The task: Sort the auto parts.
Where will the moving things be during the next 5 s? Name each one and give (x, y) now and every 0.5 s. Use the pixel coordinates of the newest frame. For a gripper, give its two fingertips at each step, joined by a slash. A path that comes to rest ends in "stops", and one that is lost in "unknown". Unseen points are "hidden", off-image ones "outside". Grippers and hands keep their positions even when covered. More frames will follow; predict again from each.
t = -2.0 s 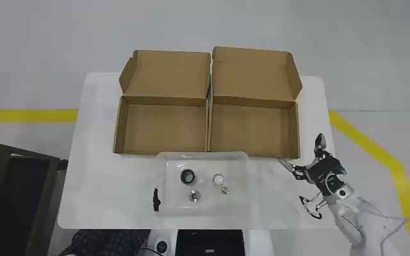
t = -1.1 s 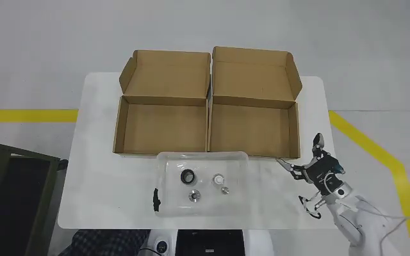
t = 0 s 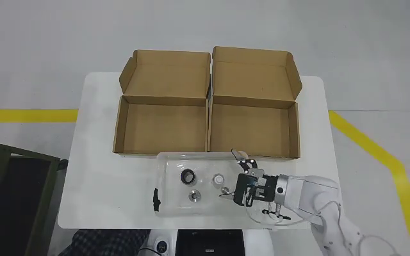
white spray bottle: (218, 180) (218, 180) (218, 180) (218, 180) (217, 179) (220, 172) (232, 155) (244, 139) (242, 131) (234, 123) (231, 115)
robot gripper: (231, 149)/(218, 196) (220, 156)/(214, 201) (218, 158)/(215, 199) (213, 167)/(213, 191) (210, 169)/(209, 187) (213, 162)/(211, 179) (228, 145)/(224, 162) (242, 128)/(237, 144) (241, 121)/(235, 136) (236, 113)/(226, 127) (234, 105)/(224, 118)

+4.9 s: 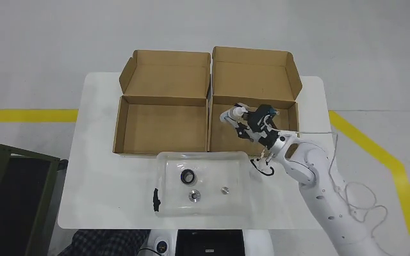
small silver-capped bottle: (225, 190) (225, 190) (225, 190) (225, 190) (225, 190) (225, 190) (225, 190) (225, 190) (225, 190) (225, 190) (218, 183)
robot gripper: (235, 104)/(225, 118) (232, 106)/(222, 119) (231, 109)/(220, 126) (233, 115)/(219, 142) (235, 121)/(219, 159) (232, 133)/(219, 178) (226, 150)/(218, 195) (221, 159)/(216, 201) (218, 170)/(216, 202) (217, 182)/(216, 197) (212, 177)/(212, 189)

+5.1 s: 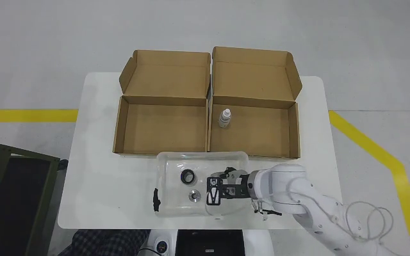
small silver-capped bottle: (217, 181) (215, 166) (224, 151) (237, 140) (243, 136) (244, 131) (247, 126) hidden hidden hidden hidden
robot gripper: (211, 175)/(211, 187) (212, 161)/(211, 172) (224, 144)/(221, 155) (237, 131)/(233, 143) (243, 127)/(237, 139) (244, 124)/(238, 134) (245, 118)/(241, 129) (245, 117)/(240, 127) (243, 119)/(237, 128) (244, 113)/(234, 132) (247, 104)/(230, 137)

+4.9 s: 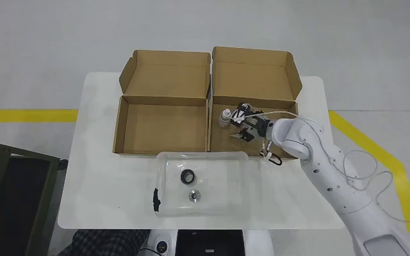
black-rimmed cylindrical part: (188, 177) (188, 177) (188, 177) (188, 177) (188, 177) (188, 177) (188, 177) (184, 177) (181, 177) (188, 166) (204, 152)
robot gripper: (246, 104)/(230, 136) (246, 106)/(226, 145) (227, 130)/(211, 172) (201, 151)/(191, 194) (185, 163)/(183, 198) (185, 159)/(184, 193) (181, 163)/(181, 189) (179, 165)/(178, 188) (176, 166)/(176, 188) (185, 153)/(182, 177) (204, 139)/(197, 164)

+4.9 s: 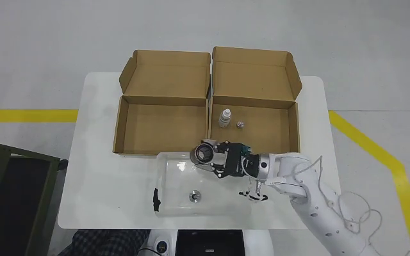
black-rimmed cylindrical part: (202, 154) (213, 148) (221, 143) (218, 140) (203, 135) (193, 121) (189, 114) (189, 115) stops
robot gripper: (201, 140)/(195, 165) (213, 134)/(205, 160) (222, 129)/(212, 154) (218, 126)/(209, 150) (204, 122)/(195, 145) (194, 109)/(185, 131) (193, 104)/(183, 122) (193, 106)/(183, 123) (193, 108)/(183, 124) (193, 109)/(182, 126) (185, 107)/(174, 132)

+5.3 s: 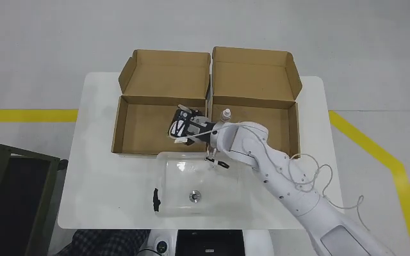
silver metal bushing: (195, 196) (195, 196) hidden (195, 196) hidden hidden (193, 195) (183, 186) (187, 172) (195, 157) (204, 141)
robot gripper: (179, 105)/(168, 136) (179, 139)/(174, 172) (185, 158)/(183, 192) (188, 165)/(188, 198) (188, 171)/(190, 203) (187, 177)/(190, 205) (185, 184)/(189, 203) (176, 176)/(178, 194) (182, 161)/(181, 180) (192, 145)/(188, 165) (202, 129)/(195, 150)

